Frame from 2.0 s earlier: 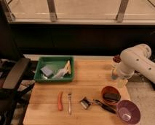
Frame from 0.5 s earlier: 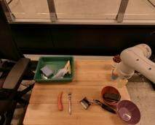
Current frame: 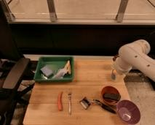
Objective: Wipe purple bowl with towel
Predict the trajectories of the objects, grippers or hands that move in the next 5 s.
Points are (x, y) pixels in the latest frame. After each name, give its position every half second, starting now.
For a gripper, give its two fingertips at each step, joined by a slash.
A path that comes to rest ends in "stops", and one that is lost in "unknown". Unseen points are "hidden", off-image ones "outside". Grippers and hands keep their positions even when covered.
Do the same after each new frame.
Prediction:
robot's right gripper: (117, 83)/(112, 69) (102, 73)/(97, 60) (87, 70)/(80, 59) (78, 72)/(70, 62) (78, 72)/(70, 61) (69, 72)/(61, 63) (66, 72)/(58, 64) (65, 76)/(56, 68) (64, 79)/(59, 73) (62, 77)/(61, 76) (65, 73)/(65, 72)

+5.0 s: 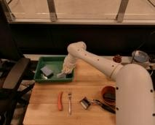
light grey towel: (63, 74) (74, 71) (93, 81) (105, 93) (104, 93) (108, 95) (117, 102) (124, 107) (124, 107) (126, 110) (129, 113)
robot's right gripper: (65, 73)/(65, 72) (76, 69)/(76, 68) (95, 78)/(94, 77) (109, 90)/(108, 89) (109, 90)/(108, 89) (112, 93)/(111, 91) (122, 100)/(121, 99) (130, 105)/(129, 104) (130, 106)/(130, 105) (131, 108)/(130, 107) (133, 112)/(133, 110)

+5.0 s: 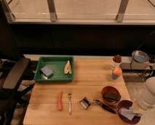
light grey towel: (129, 113) (131, 112) (127, 109) (127, 113) (129, 111) (131, 107) (126, 108) (132, 113) (133, 110) (129, 111) (132, 114)
robot's right gripper: (133, 112)/(133, 110) (136, 110)/(135, 109) (131, 107)/(130, 106) (130, 110)/(129, 109) (139, 114)/(139, 113) (135, 105)/(134, 104) (128, 106)/(127, 105) (135, 113)/(135, 112) (139, 107)/(138, 106) (130, 109)/(129, 108) (136, 115)/(136, 114)

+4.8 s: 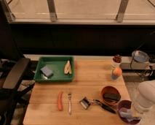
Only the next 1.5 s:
light grey towel: (129, 115) (137, 113) (129, 107) (130, 115)
robot's right gripper: (132, 115)/(132, 114) (141, 113)/(141, 111) (132, 105)/(132, 104) (135, 114)/(134, 113)

